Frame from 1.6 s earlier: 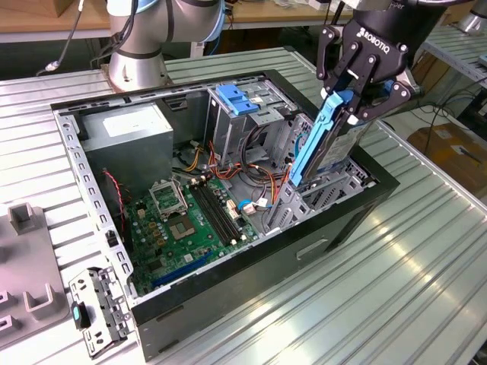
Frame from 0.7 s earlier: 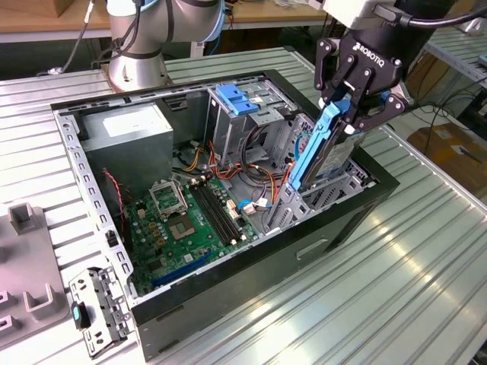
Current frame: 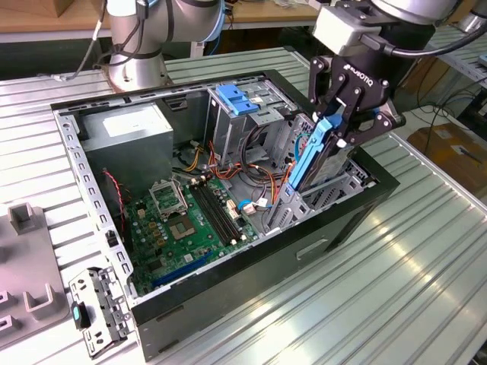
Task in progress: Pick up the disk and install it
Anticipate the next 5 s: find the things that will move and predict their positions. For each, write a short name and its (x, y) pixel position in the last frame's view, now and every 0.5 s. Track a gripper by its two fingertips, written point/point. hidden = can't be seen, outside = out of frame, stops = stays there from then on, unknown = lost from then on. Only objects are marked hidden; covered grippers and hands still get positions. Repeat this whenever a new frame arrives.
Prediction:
hard disk in blue caddy: (330, 152) (327, 157) (324, 161) (321, 166) (320, 168) (318, 173) (310, 189) (307, 195) stops
gripper: (318, 138)/(331, 151) (316, 143)/(328, 156) (314, 147)/(326, 160) (311, 153)/(323, 166) (309, 157)/(320, 170) (309, 157)/(320, 170) (306, 154)/(323, 173) (307, 163)/(317, 174) (310, 171)/(310, 172) stops

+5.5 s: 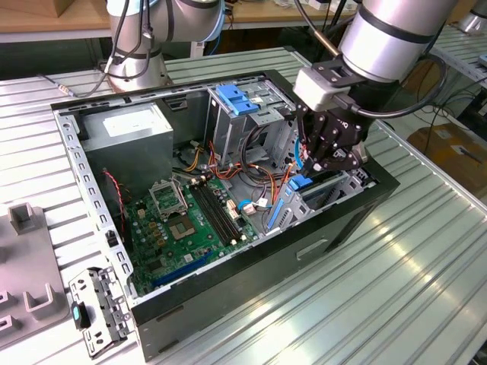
gripper: (310, 172)/(310, 172) (313, 171)/(313, 171) (320, 167)/(321, 168) (323, 167)/(323, 167) (325, 162)/(325, 163) (327, 159)/(328, 160) (331, 158)/(331, 158) (339, 154)/(340, 155) (345, 152)/(345, 153) stops

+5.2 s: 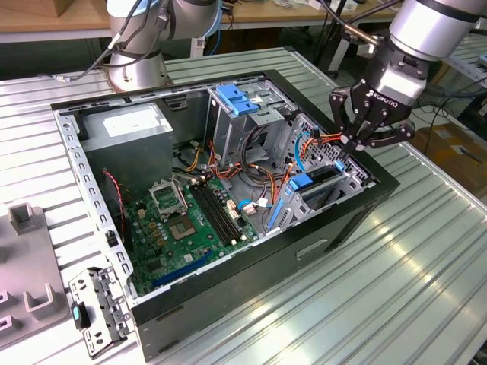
gripper: (345, 153)/(346, 153) (346, 153)/(346, 153) (346, 153)/(346, 153) (347, 151)/(348, 151) (347, 150)/(348, 150) (348, 147)/(348, 147) (348, 144)/(348, 144) (348, 143)/(348, 144) (348, 144)/(348, 144) (348, 143)/(348, 143) (347, 140)/(348, 140)

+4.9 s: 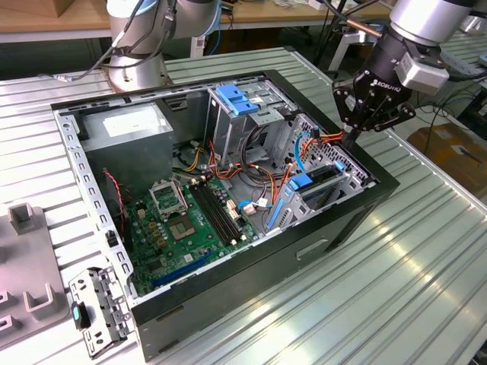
gripper: (348, 140)/(348, 140) (347, 137)/(347, 137) (345, 134)/(346, 135) (346, 134)/(347, 134) (346, 129)/(346, 129) (345, 126)/(345, 126) (345, 126)/(345, 126) (345, 126)/(345, 126) (346, 126)/(346, 126) stops

